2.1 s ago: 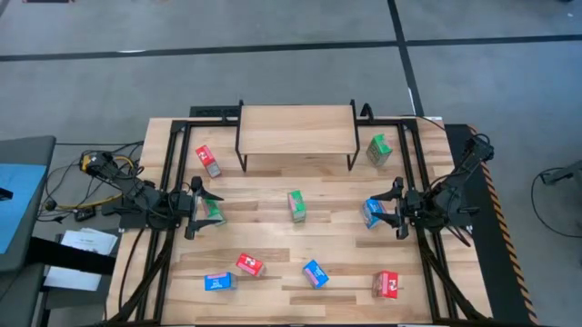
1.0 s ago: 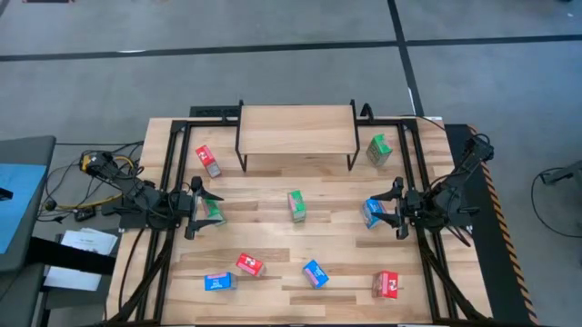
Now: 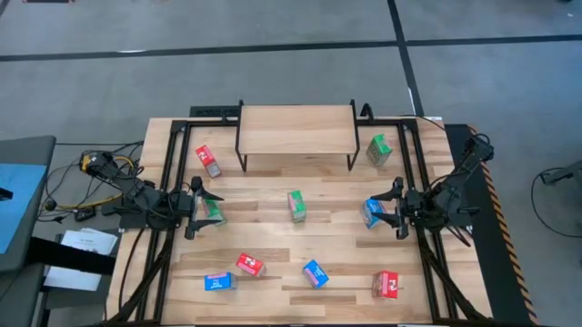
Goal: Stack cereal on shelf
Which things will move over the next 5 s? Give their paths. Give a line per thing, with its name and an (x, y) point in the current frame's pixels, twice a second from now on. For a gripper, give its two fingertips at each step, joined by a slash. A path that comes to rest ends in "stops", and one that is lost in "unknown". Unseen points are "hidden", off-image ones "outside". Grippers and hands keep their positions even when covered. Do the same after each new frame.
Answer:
robot's left gripper: (224, 201)/(221, 221) (224, 201)/(221, 221) (223, 198)/(221, 215) (218, 184)/(215, 199) (213, 175)/(209, 188) (203, 156)/(204, 167) (199, 151)/(204, 161) (207, 164)/(211, 176) (210, 198)/(218, 207) (195, 201)/(210, 205) (195, 206)/(211, 208)

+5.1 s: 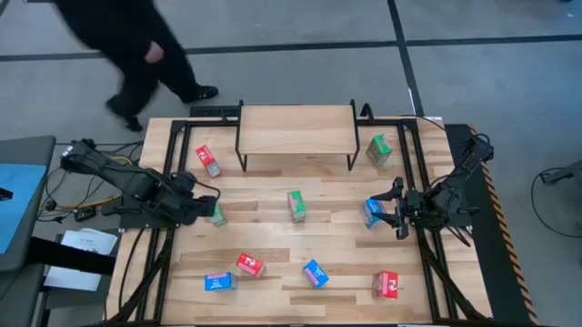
green cereal box: (213, 210) (213, 210) (214, 210) (214, 209) (215, 209) hidden hidden (217, 205) (227, 192) (239, 161) (248, 120)
robot's left gripper: (196, 206)/(212, 208) (205, 206)/(222, 208) (205, 207)/(222, 206) (200, 210)/(223, 206) (198, 207)/(222, 202) (200, 209)/(224, 204) (206, 207)/(219, 204) (210, 205)/(219, 205) (226, 194)/(233, 197) (238, 154)/(242, 162) (246, 108)/(250, 117)

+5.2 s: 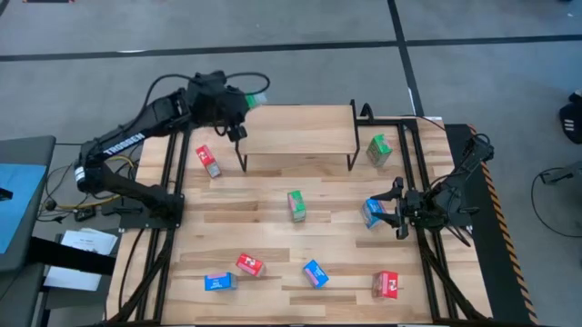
green cereal box: (252, 102) (254, 107) (258, 113) (255, 115) (255, 114) (253, 113) stops
robot's left gripper: (245, 97)/(249, 106) (245, 99)/(248, 109) (255, 108)/(256, 117) (252, 112)/(252, 121) (254, 111)/(254, 123) (254, 106)/(254, 122) (254, 103)/(255, 119) (253, 97)/(255, 114) (251, 91)/(254, 109) (263, 121)/(265, 138) (272, 151)/(272, 169)

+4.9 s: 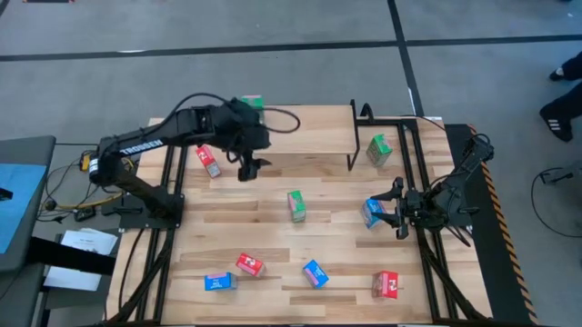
robot's left gripper: (271, 145)/(271, 163) (278, 169)/(276, 188) (277, 181)/(276, 200) (275, 186)/(276, 205) (272, 188)/(276, 207) (272, 187)/(276, 206) (270, 187)/(275, 206) (270, 187)/(275, 206) (257, 170)/(264, 188) (258, 168)/(263, 187) (263, 165)/(268, 187)
robot's right gripper: (371, 213)/(370, 197) (371, 213)/(370, 197) (371, 214)/(370, 198) (372, 219)/(370, 203) (373, 225)/(369, 203) (370, 221)/(370, 196) (370, 221)/(370, 195) (377, 207)/(374, 184) (387, 193)/(382, 172) (399, 180)/(394, 157) (384, 181)/(384, 159)

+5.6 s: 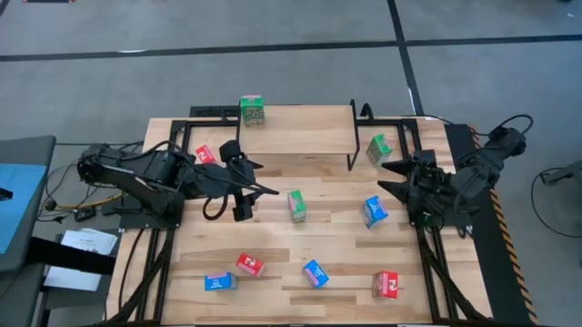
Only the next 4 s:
robot's right gripper: (377, 183)/(381, 166) (380, 191)/(391, 181) (373, 203)/(390, 193) (371, 213)/(390, 201) (371, 218)/(391, 205) (371, 216)/(391, 204) (370, 219)/(387, 207) stops

